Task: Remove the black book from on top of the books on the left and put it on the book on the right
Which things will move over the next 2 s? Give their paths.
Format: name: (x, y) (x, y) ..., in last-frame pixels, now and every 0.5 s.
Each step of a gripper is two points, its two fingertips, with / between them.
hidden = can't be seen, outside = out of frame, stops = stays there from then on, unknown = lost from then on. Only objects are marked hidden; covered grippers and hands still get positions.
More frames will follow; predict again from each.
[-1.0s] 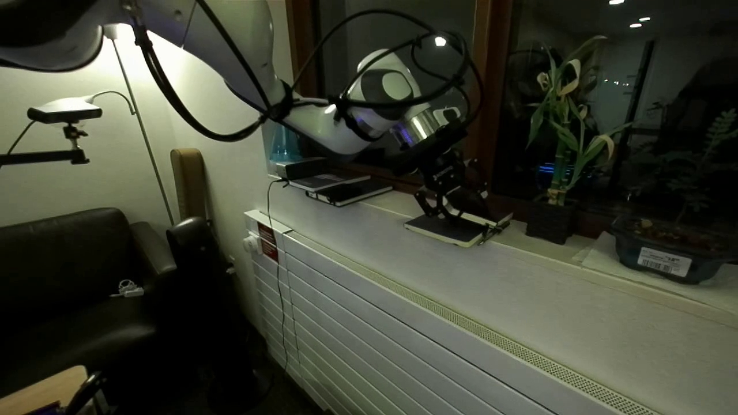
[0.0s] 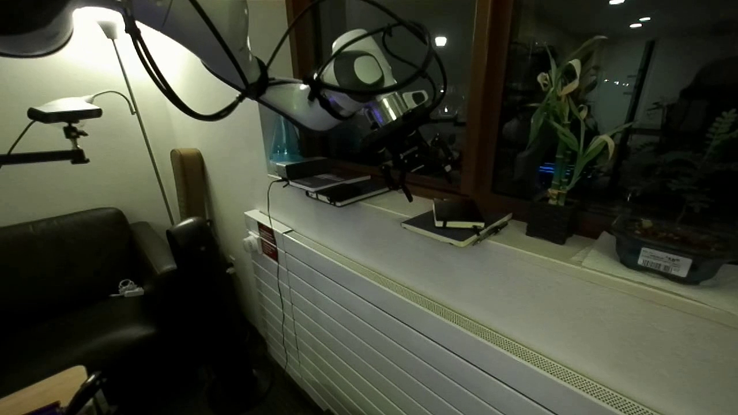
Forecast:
gripper: (450, 183)/(414, 200) (425, 182)/(388, 197) (405, 174)/(363, 191) (377, 182)/(334, 202) (346, 201)/(305, 220)

